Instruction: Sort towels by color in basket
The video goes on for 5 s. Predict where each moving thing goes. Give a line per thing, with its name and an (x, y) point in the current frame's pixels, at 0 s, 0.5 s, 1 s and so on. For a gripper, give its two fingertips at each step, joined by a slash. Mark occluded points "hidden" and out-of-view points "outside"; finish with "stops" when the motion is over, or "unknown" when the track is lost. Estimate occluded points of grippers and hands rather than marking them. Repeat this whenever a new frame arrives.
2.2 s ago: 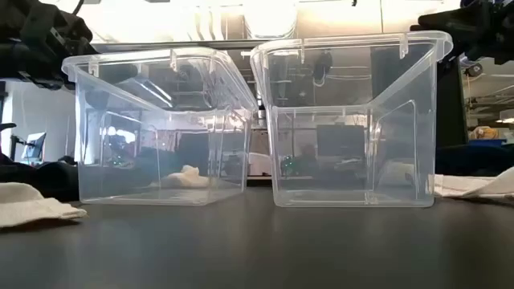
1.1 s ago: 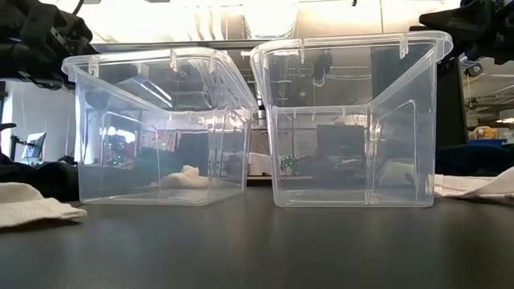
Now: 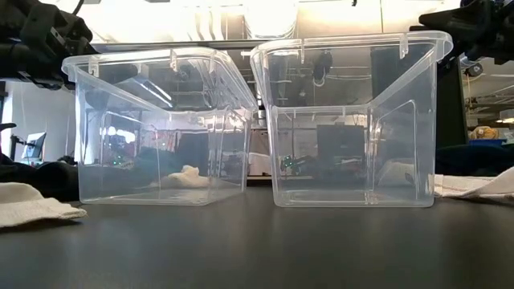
teal towel: (149, 167) (149, 167) (149, 167) (149, 167) (149, 167) (149, 167) (149, 167) (149, 167) (149, 166) (149, 165) (154, 92)
left gripper: (137, 71)/(137, 74) (137, 71)/(137, 74) (136, 62)/(136, 65) (140, 40)/(140, 44) (164, 26)/(165, 29) (163, 50)/(169, 53) (133, 104)/(157, 102) (133, 143)/(163, 141) (138, 157)/(160, 156) (146, 157)/(153, 157) (155, 16)/(161, 16)

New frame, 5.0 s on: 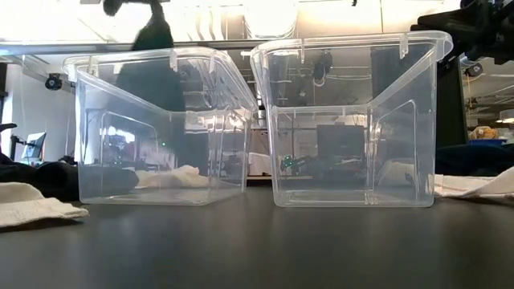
teal towel: (154, 92) (163, 87) (171, 82) (180, 76) (182, 105) (184, 134) (185, 146) stops
left gripper: (155, 16)/(161, 16) outside outside outside outside (165, 74)/(181, 71) (122, 62)/(133, 61) (64, 80)/(69, 80) (41, 129)/(59, 127) (43, 149)/(60, 147) (49, 164)/(62, 163)

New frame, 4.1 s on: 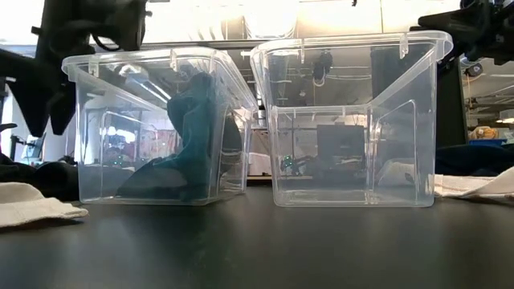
dark gray towel: (61, 181) (61, 181) (61, 181) (61, 181) (90, 147) (120, 92) (150, 52) (171, 49) (167, 83) (158, 118) (158, 134)
left gripper: (37, 137)/(59, 135) (44, 152)/(60, 150) (51, 167)/(62, 166) (58, 181)/(63, 181) (92, 94)/(98, 93) outside outside outside outside (161, 90)/(167, 88) (174, 97)/(180, 96)
right gripper: (418, 18)/(410, 28) (418, 23)/(410, 33) (417, 28)/(410, 38) (416, 33)/(410, 43) (416, 33)/(410, 43) (416, 33)/(410, 43) (416, 33)/(410, 43) (416, 33)/(410, 43) (417, 27)/(410, 37) (419, 12)/(411, 22) (420, 4)/(411, 15)

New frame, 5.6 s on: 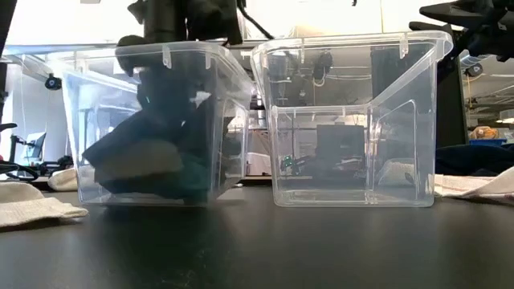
black towel: hidden hidden hidden hidden hidden hidden hidden (104, 34) (159, 61) (177, 79) (173, 117)
left gripper: (170, 146)/(178, 144) (184, 124)/(190, 122) outside outside (37, 12)/(38, 15) outside outside outside outside (170, 52)/(178, 52) (167, 120)/(175, 120)
right gripper: (419, 10)/(409, 25) (422, 6)/(407, 28) (423, 6)/(405, 29) (417, 11)/(404, 36) (415, 14)/(404, 39) (415, 16)/(404, 42) (414, 36)/(406, 61) (414, 55)/(408, 79) stops

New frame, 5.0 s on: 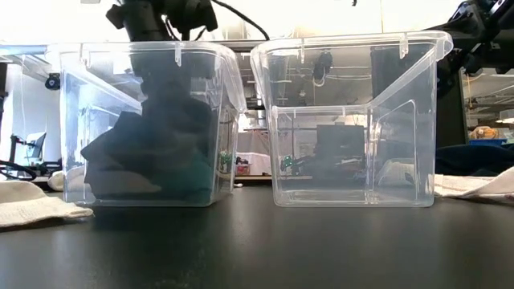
teal towel: (176, 166) (174, 170) (163, 170) (163, 170) (163, 170) (163, 170) (163, 170) (163, 170) (163, 170) (163, 170) (184, 172)
dark gray towel: (141, 156) (137, 164) (120, 160) (120, 160) (120, 160) (120, 160) (120, 160) (120, 160) (120, 160) (120, 160) (145, 162)
black towel: (173, 117) (167, 136) (163, 122) (165, 117) (165, 117) (165, 117) (165, 117) (165, 117) (165, 117) (165, 119) (183, 129)
navy towel: (474, 161) (474, 161) (474, 161) (474, 161) (474, 161) (474, 163) (466, 148) (368, 58) (248, 32) (162, 55) (159, 82)
clear plastic bin: (146, 124) (145, 124) (135, 122) (135, 122) (135, 122) (135, 122) (135, 122) (135, 122) (135, 122) (135, 122) (158, 122)
clear plastic bin: (352, 120) (352, 120) (352, 120) (352, 120) (352, 120) (363, 118) stops
left gripper: (167, 120)/(175, 120) (165, 149)/(173, 149) (153, 112)/(173, 111) (145, 60)/(165, 58) (92, 14)/(98, 13) (85, 23)/(114, 16) (84, 25)/(118, 16) (82, 26)/(115, 17) (73, 26)/(106, 14) (71, 12)/(84, 8) (76, 3)/(81, 3)
right gripper: (414, 55)/(408, 79) (414, 53)/(410, 80) (417, 24)/(418, 64) (426, 92)/(456, 103) (454, 157)/(479, 159) (464, 168)/(475, 168) (458, 134)/(466, 134) (358, 35)/(366, 35) (239, 8)/(246, 9) (160, 39)/(166, 43) (158, 77)/(165, 81)

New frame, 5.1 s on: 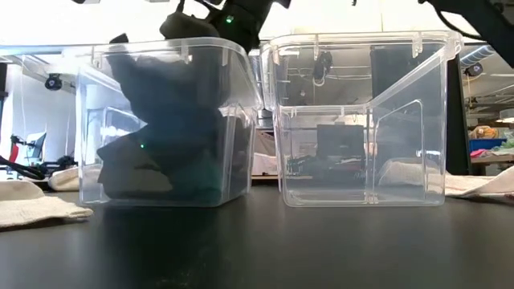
dark gray towel: (151, 162) (149, 165) (149, 164) (145, 166) (141, 168) stops
black towel: (188, 131) (183, 136) (183, 132) (181, 138) (178, 145) (178, 142) stops
navy towel: (162, 87) (149, 105) (151, 84) (146, 96) (139, 111) (141, 104) (143, 96) stops
off-white towel: (400, 174) (400, 174) (400, 174) (400, 174) (400, 174) (400, 174) (400, 174) (400, 174) (400, 176) (398, 151) (330, 52)
clear plastic bin: (164, 122) (163, 121) (163, 121) (162, 120) (160, 119) (160, 119) (160, 119) (153, 122) stops
left gripper: (77, 2)/(82, 2) (75, 4)/(80, 4) (76, 9)/(81, 8) (80, 5)/(85, 5) (84, 10)/(86, 12) (92, 23)/(88, 33) (100, 37)/(90, 53) (67, 50)/(64, 83) (85, 35)/(80, 55) (76, 80)/(67, 95) (84, 112)/(72, 130)
right gripper: (161, 83)/(167, 88) (159, 108)/(169, 112) (186, 60)/(217, 71) (171, 68)/(202, 80) (186, 109)/(220, 116) (274, 99)/(303, 104) (361, 90)/(385, 92) (382, 161)/(414, 161) (395, 175)/(403, 175) (392, 124)/(400, 124) (336, 4)/(344, 4)

